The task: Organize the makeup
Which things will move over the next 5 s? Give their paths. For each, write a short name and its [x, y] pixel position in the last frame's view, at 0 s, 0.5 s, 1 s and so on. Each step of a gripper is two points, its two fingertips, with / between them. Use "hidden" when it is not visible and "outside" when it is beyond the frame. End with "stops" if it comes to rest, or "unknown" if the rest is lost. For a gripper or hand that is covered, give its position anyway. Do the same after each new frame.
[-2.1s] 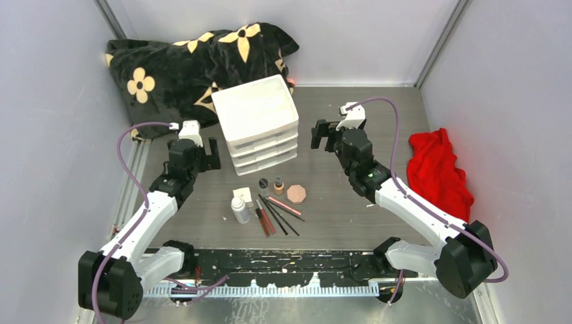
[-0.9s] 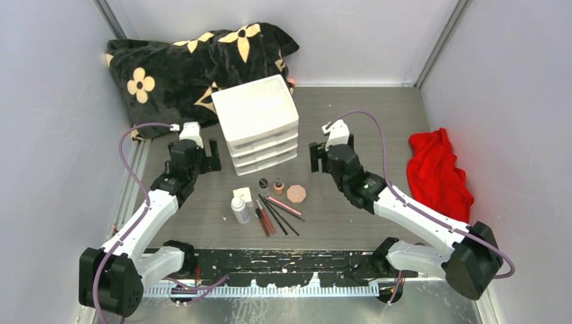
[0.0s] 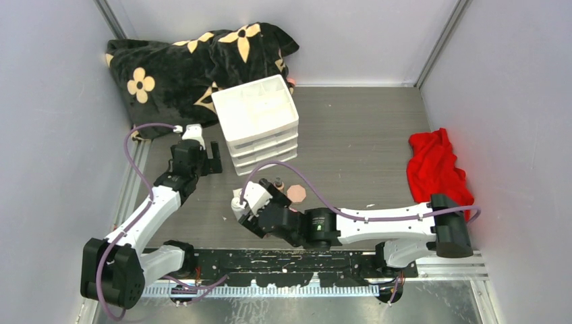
white spray bottle: [240, 209] hidden hidden hidden hidden hidden [234, 178] hidden hidden hidden hidden
robot's right gripper: [251, 215]/[267, 194] [231, 225]/[244, 203] [228, 208]/[243, 189] [229, 211]/[243, 193] [232, 211]/[246, 194] [233, 209]/[242, 198] [233, 204]/[242, 192] [241, 104]/[255, 95] [243, 80]/[257, 73] [262, 60]/[276, 55] [262, 62]/[277, 58]

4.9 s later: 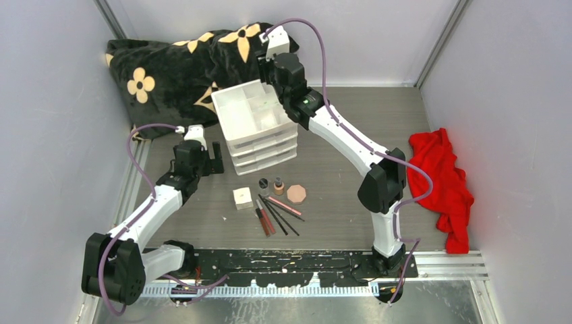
robot's right gripper: [262, 62]/[276, 57] [267, 68]/[281, 64] [265, 66]/[279, 61] [267, 75]/[282, 70] [266, 88]/[292, 78] [288, 123]/[315, 114] [281, 188]/[296, 178] [274, 190]/[288, 180] [275, 187]/[287, 179] [272, 184]/[284, 177] [276, 182]/[285, 176]

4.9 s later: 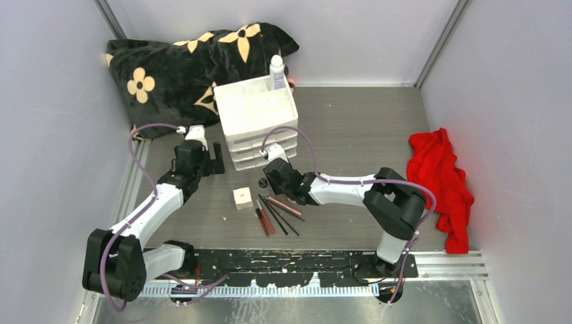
robot's right gripper: [276, 182]/[285, 176] [269, 156]/[279, 150] [277, 100]/[289, 97] [270, 91]/[282, 87] [276, 89]/[288, 86] [274, 90]/[290, 86] [271, 97]/[295, 89] [269, 116]/[295, 105] [259, 190]/[278, 176] [255, 193]/[271, 181] [261, 185]/[268, 180]

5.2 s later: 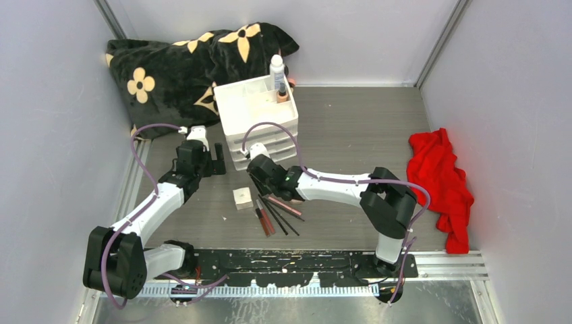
robot's right gripper: [261, 184]/[269, 178] [245, 124]/[255, 118] [254, 95]/[264, 90] [254, 91]/[265, 86] [255, 97]/[266, 92] [250, 102]/[269, 92] [256, 120]/[281, 106] [297, 191]/[319, 179] [265, 195]/[287, 183] [234, 203]/[255, 190] [236, 201]/[251, 193]

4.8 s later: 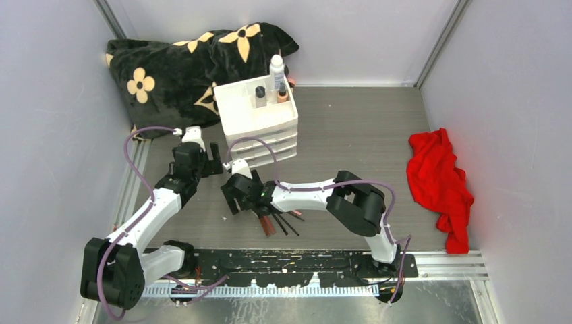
small cream box: [242, 198] hidden hidden hidden hidden hidden hidden hidden [234, 100] stops
robot's right gripper: [234, 203]/[252, 193] [243, 198]/[258, 190] [218, 141]/[237, 130] [224, 110]/[242, 102] [222, 103]/[240, 96] [223, 103]/[240, 96] [218, 100]/[241, 91] [216, 106]/[241, 94] [260, 147]/[285, 137] [283, 176]/[308, 169] [287, 195]/[310, 189]

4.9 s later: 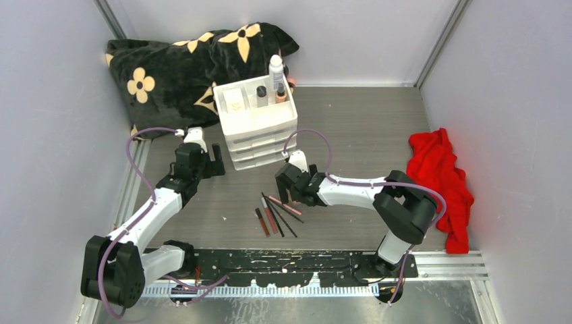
pink octagonal compact: [296, 193] hidden hidden hidden hidden hidden hidden hidden [241, 118] stops
robot's right gripper: [287, 194]/[310, 187] [289, 194]/[306, 190] [256, 141]/[277, 135] [225, 123]/[244, 116] [226, 120]/[245, 113] [226, 120]/[245, 113] [222, 118]/[247, 107] [259, 153]/[281, 143] [292, 168]/[300, 168] [270, 156]/[276, 157] [260, 143]/[265, 145]

